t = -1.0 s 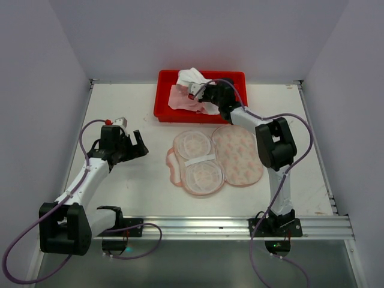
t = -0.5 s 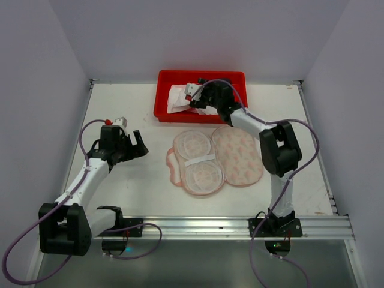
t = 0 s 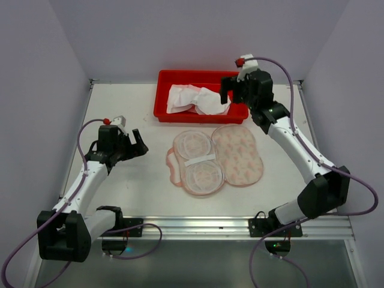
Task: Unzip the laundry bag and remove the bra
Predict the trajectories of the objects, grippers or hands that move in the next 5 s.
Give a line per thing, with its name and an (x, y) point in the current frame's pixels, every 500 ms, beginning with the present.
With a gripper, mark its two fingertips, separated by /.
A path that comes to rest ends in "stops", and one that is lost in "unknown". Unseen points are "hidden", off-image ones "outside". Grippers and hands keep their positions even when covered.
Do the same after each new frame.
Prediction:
peach floral laundry bag: (215, 160) (215, 160) (212, 160) (210, 160) (204, 162) (186, 168) (187, 167) (190, 166) (223, 155) stops
robot's right gripper: (220, 92)/(241, 86) (250, 143)/(266, 152) (243, 147)/(254, 154) (244, 147)/(253, 150) (245, 153)/(245, 153) (229, 169)/(229, 169) (230, 164)/(234, 165) (232, 162)/(232, 162) (236, 129)/(236, 129) (213, 157)/(213, 157) (210, 151)/(220, 150)

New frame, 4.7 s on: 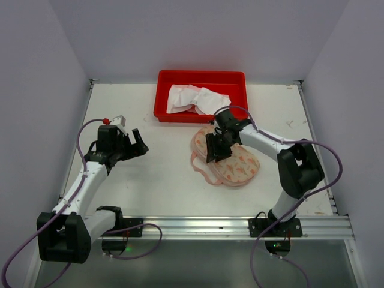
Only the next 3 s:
peach floral laundry bag: (225, 157) (222, 159) (214, 168) (209, 171) stops
robot's left gripper: (129, 153)/(147, 148) (129, 153)/(147, 148) (128, 151)/(146, 146) (119, 125)/(139, 120) (83, 113)/(109, 106) (58, 120)/(88, 112) (57, 122)/(87, 115)
robot's right gripper: (208, 161)/(215, 161) (211, 152)/(220, 151) (190, 183)/(198, 179) (213, 121)/(234, 122) (303, 117)/(328, 126) (313, 136)/(341, 142) (306, 136)/(334, 140)

